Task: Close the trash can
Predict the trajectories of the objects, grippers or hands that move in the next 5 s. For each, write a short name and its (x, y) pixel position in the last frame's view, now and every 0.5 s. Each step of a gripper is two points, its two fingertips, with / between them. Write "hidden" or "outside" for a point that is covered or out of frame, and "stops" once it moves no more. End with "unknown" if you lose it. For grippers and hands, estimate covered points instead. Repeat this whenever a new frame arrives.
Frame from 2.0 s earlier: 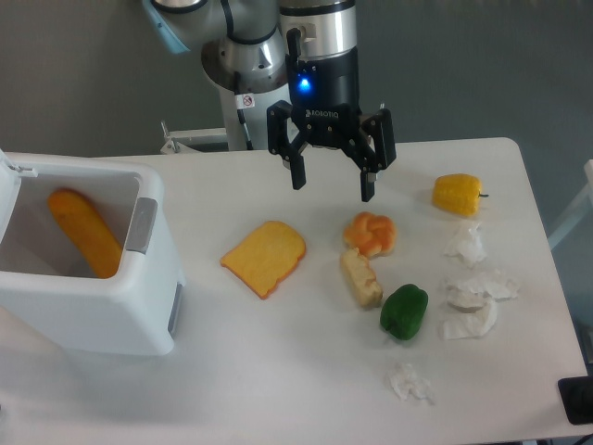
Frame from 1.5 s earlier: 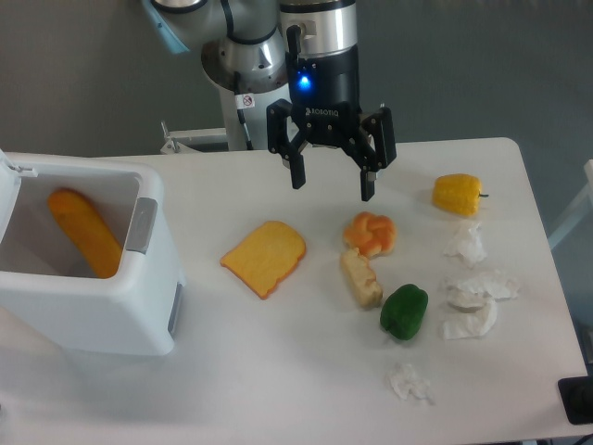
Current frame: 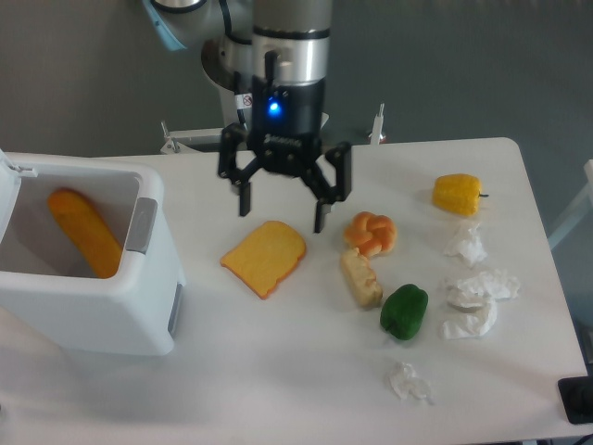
gripper: (319, 226)/(250, 211) (254, 229)/(174, 214) (150, 225)/(67, 199) (91, 188)/(0, 147) (29, 143)/outside outside outside outside outside outside outside

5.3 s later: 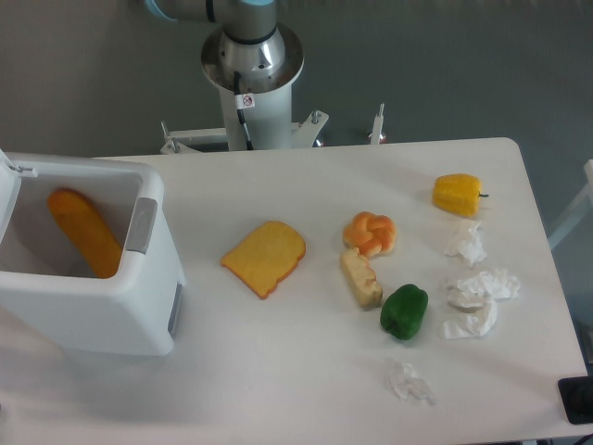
white trash can lid: (2, 185) (2, 185) (2, 184) (1, 180) (1, 174) (10, 179) (27, 194) (35, 201) (40, 206) (43, 209) (45, 210)
gripper: outside outside outside outside outside outside (11, 189)/outside (35, 197)/outside (49, 202)/outside (57, 206)/outside (66, 211)/outside

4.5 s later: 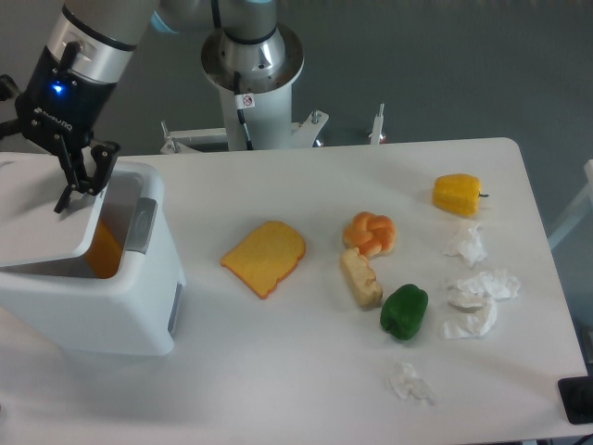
white trash can lid: (43, 209) (45, 210) (47, 212) (49, 213) (51, 214) (52, 215) (53, 216) stops
gripper: (57, 206)/outside (66, 211)/outside (74, 213)/(3, 172) (81, 215)/(11, 175) (84, 215)/(14, 176) (88, 217)/(18, 179) (90, 218)/(21, 181) (92, 220)/(24, 183) (94, 220)/(25, 185) (100, 222)/(31, 188) (100, 224)/(31, 189)

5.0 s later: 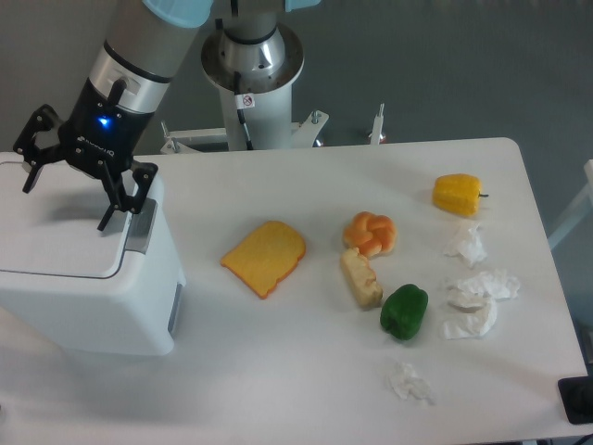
gripper: (100, 224)/(31, 189) (100, 227)/(31, 193) (101, 229)/(31, 195) (102, 231)/(33, 198) (102, 231)/(33, 198) (103, 231)/(34, 198) (104, 231)/(35, 198) (104, 232)/(35, 198) (104, 231)/(36, 198) (107, 226)/(37, 192) (173, 225)/(98, 196)

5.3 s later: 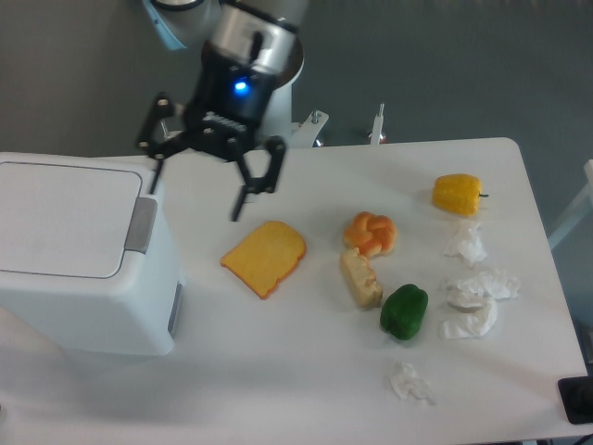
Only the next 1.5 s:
gripper: (233, 214)/(158, 189) (343, 178)/(267, 164) (407, 129)/(336, 132) (416, 108)/(351, 109)

